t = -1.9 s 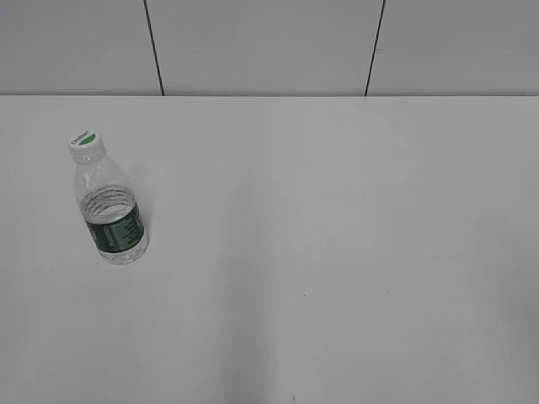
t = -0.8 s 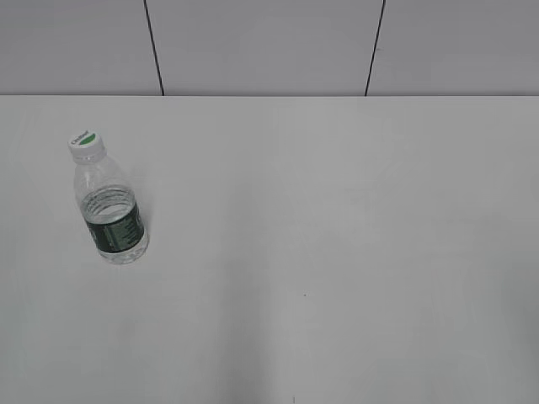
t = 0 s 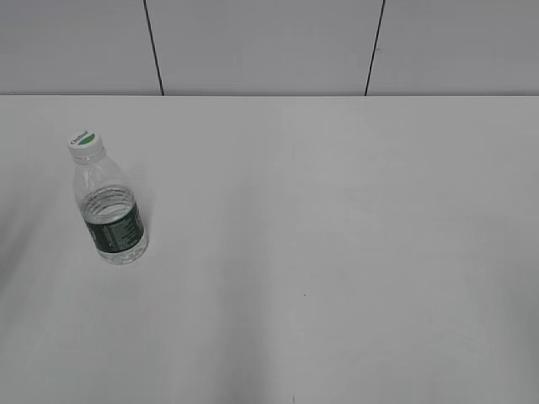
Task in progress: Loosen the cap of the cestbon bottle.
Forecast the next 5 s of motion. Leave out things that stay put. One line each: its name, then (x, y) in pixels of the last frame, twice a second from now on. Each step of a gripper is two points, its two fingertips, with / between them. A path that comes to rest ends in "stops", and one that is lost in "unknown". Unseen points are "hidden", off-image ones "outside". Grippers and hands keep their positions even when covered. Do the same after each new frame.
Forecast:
clear water bottle with green label: (109, 202) (109, 202) (109, 202) (109, 202) (118, 194) (123, 189) (127, 189) (137, 191) (160, 189) (211, 180) (264, 172)
white bottle cap with green logo: (85, 143) (85, 143) (85, 143) (85, 143) (96, 136) (104, 131) (107, 132) (117, 135) (140, 132) (197, 123) (256, 114)
left gripper: outside outside (52, 229)/(0, 210) (114, 274)/(59, 255) (145, 244)/(93, 226) (159, 211)/(111, 194) (166, 208)/(121, 192) (171, 211)/(127, 196) (191, 210)/(149, 193) (240, 203)/(202, 184) (291, 196)/(255, 176)

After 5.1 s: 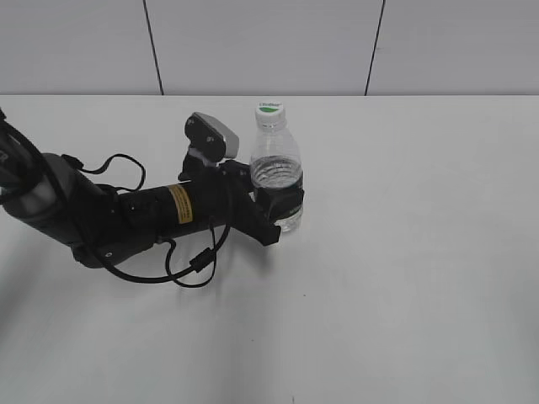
right gripper: outside outside outside outside outside (389, 85)/(440, 92) (334, 40)/(384, 46) (271, 78)/(319, 82) (250, 106)/(297, 110) (249, 118)/(295, 123) (254, 123)/(293, 125)

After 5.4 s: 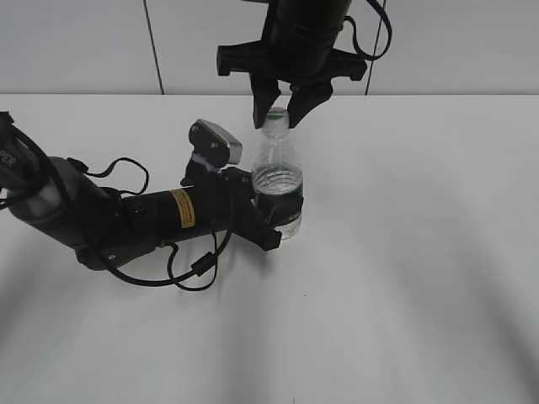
clear water bottle with green label: (277, 176) (277, 177) (278, 179) (280, 183) (281, 184) (283, 185) (287, 191) (291, 197) stops
white bottle cap with green logo: (275, 119) (273, 119) (273, 121) (274, 123) (274, 121) (275, 119) (275, 100) (281, 73) (327, 95) (404, 160) (480, 225)
left gripper: (303, 201)/(268, 180) (302, 203)/(267, 181) (303, 207)/(268, 183) (306, 213)/(272, 186) (306, 216)/(273, 188) (308, 219)/(276, 189) (311, 223)/(280, 192) (313, 226)/(283, 194) stops
right gripper: (258, 127)/(291, 127) (259, 135)/(285, 120) (266, 140)/(278, 117) (273, 142)/(272, 116) (278, 143)/(264, 116) (281, 140)/(264, 114) (280, 122)/(265, 95) (280, 93)/(280, 66) (317, 110)/(334, 91) (388, 170)/(413, 161) (459, 229)/(492, 231)

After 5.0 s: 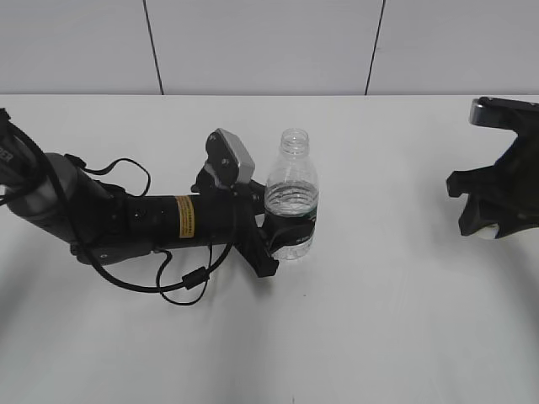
white bottle cap with green logo: (486, 230) (485, 244) (484, 250) (477, 258) stops
left gripper: (313, 226)/(284, 194) (314, 226)/(284, 194) (314, 226)/(284, 194) (314, 226)/(284, 194) (316, 226)/(281, 190) (318, 219)/(277, 178) (324, 193)/(284, 150) (329, 161)/(292, 114) (316, 86)/(268, 42) (222, 39)/(172, 9) (125, 48)/(93, 25)
right gripper: (465, 234)/(499, 237) (466, 249)/(498, 250) (466, 254)/(498, 255) (462, 258)/(500, 259) (459, 259)/(504, 259) (460, 259)/(504, 260) (460, 260)/(504, 260) (460, 260)/(505, 260) (468, 240)/(514, 242) (491, 208)/(531, 212) (516, 224)/(537, 227)

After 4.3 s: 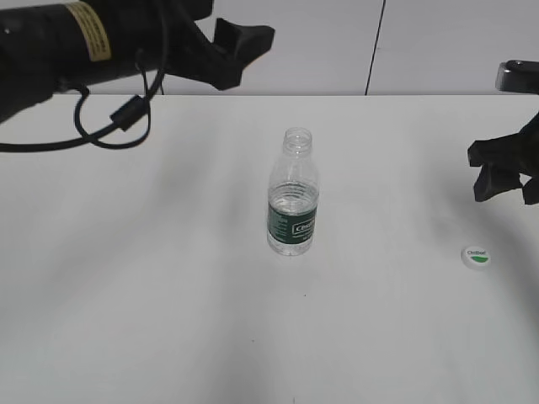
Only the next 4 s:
left gripper: (274, 35)/(214, 0) (131, 47)/(97, 24) outside outside outside outside outside outside outside
right gripper: (478, 200)/(527, 204) (515, 223)/(537, 226) outside outside outside outside outside outside outside

